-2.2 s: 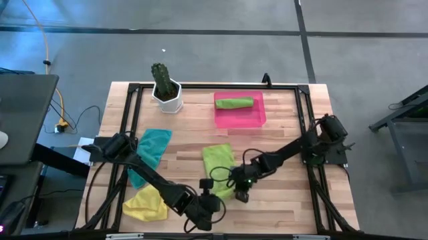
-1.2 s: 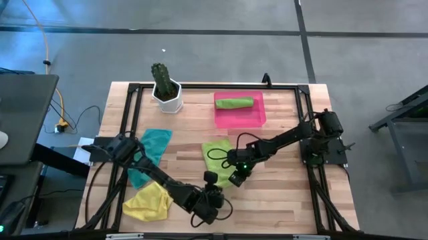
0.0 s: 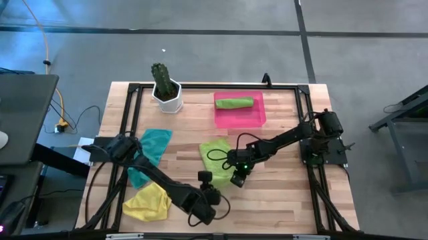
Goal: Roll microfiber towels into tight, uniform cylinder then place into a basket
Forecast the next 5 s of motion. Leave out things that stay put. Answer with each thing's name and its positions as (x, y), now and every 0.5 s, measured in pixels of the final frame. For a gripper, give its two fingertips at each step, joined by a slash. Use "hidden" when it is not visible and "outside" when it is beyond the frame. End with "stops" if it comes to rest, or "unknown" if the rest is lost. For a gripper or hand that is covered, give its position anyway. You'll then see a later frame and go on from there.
robot's left gripper: (217, 188)/(217, 189) (219, 187)/(219, 192) (218, 178)/(218, 187) (215, 188)/(215, 197) (216, 191)/(216, 196) (219, 191)/(218, 198) (214, 180)/(215, 191) (216, 190)/(217, 198) (216, 197)/(216, 201) (220, 190)/(219, 198) (219, 185)/(219, 196)

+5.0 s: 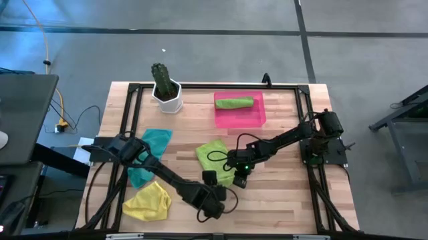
green microfiber towel: (217, 165) (217, 165) (211, 163) (209, 166) (207, 169) (205, 171) (205, 171) (206, 170) (212, 174) (214, 179) (213, 180)
robot's left gripper: (219, 185)/(219, 196) (219, 188)/(219, 188) (216, 189)/(216, 189) (212, 189)/(213, 189) (212, 194)/(212, 194) (210, 196)/(210, 197) (210, 197)/(210, 197) (209, 195)/(209, 195) (213, 200)/(213, 200) (206, 207)/(206, 207) (204, 206)/(204, 206)
robot's right gripper: (236, 180)/(236, 180) (236, 180)/(236, 180) (234, 175)/(234, 175) (233, 177)/(233, 177) (232, 180)/(232, 179) (235, 188)/(231, 181) (233, 182)/(229, 177) (246, 169)/(243, 164) (247, 161)/(245, 155) (221, 167)/(220, 161) (218, 171)/(217, 165)

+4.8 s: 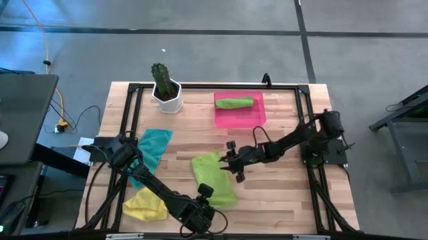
robot's left gripper: (205, 206)/(205, 206) (202, 202)/(202, 203) (201, 200)/(201, 200) (204, 202)/(204, 202) (205, 202)/(205, 202) (209, 207)/(209, 207) (209, 207)/(209, 208) (209, 208)/(209, 208) (208, 212)/(208, 212) (210, 213)/(210, 214) (208, 219)/(208, 220)
robot's right gripper: (220, 169)/(218, 163) (220, 171)/(219, 165) (225, 173)/(223, 167) (235, 196)/(233, 189) (234, 213)/(231, 206) (231, 210)/(227, 201) (236, 207)/(232, 199) (232, 200)/(229, 192) (231, 197)/(230, 194) (235, 208)/(235, 208) (235, 208)/(235, 208)

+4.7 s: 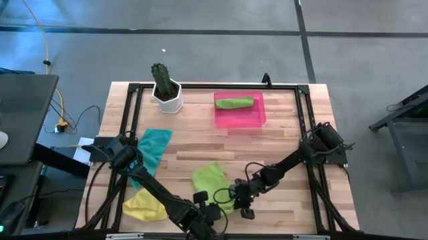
green microfiber towel: (213, 189) (210, 186) (207, 183) (206, 181) (203, 183) (204, 184) (204, 184) (205, 185) (206, 184) (209, 185) (210, 186)
robot's left gripper: (215, 217)/(215, 217) (202, 216)/(203, 217) (213, 212)/(213, 212) (208, 201)/(208, 201) (204, 206)/(204, 206) stops
robot's right gripper: (234, 209)/(234, 209) (233, 205)/(233, 205) (228, 196)/(228, 196) (227, 195)/(227, 194) (224, 196)/(224, 194) (232, 213)/(227, 209) (227, 201)/(225, 198) (224, 195)/(222, 192) (228, 200)/(225, 195) (233, 204)/(230, 199) (239, 215)/(235, 210)

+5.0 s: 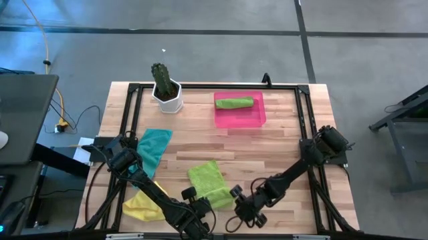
robot's left gripper: (203, 209)/(203, 209) (203, 209)/(204, 209) (204, 212)/(204, 212) (204, 214)/(204, 214) (205, 217)/(205, 217) (206, 221)/(206, 221) (209, 213)/(209, 213) (206, 201)/(206, 201) (208, 193)/(208, 193) (206, 194)/(206, 194) (206, 215)/(206, 215)
robot's right gripper: (239, 215)/(235, 210) (232, 207)/(225, 197) (228, 201)/(225, 193) (229, 201)/(228, 200) (229, 205)/(229, 204) (225, 205)/(225, 205) (222, 200)/(222, 200) (222, 201)/(222, 201) (223, 202)/(223, 202) (225, 204)/(225, 202) (241, 220)/(234, 213)

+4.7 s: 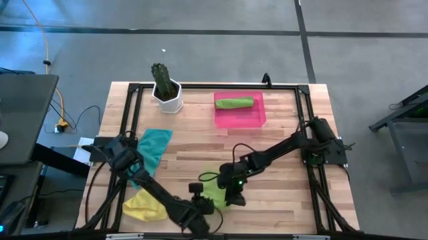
green microfiber towel: (213, 191) (217, 193) (221, 195) (224, 196) (224, 196) (225, 195) (225, 195) (224, 196) (224, 196) (226, 196) (231, 194)
robot's left gripper: (204, 202)/(204, 202) (207, 214)/(207, 214) (215, 212)/(215, 212) (221, 208)/(221, 208) (221, 208)/(221, 208) (221, 208)/(221, 208) (222, 208)/(222, 208) (222, 208)/(222, 209) (222, 210)/(222, 210) (222, 211)/(222, 211) (221, 214)/(221, 214)
robot's right gripper: (227, 207)/(226, 202) (242, 221)/(237, 215) (242, 219)/(238, 214) (240, 216)/(237, 211) (243, 205)/(240, 200) (245, 213)/(242, 208) (243, 213)/(238, 203) (240, 208)/(236, 197) (241, 205)/(241, 203) (243, 205)/(243, 205) (244, 206)/(244, 205)

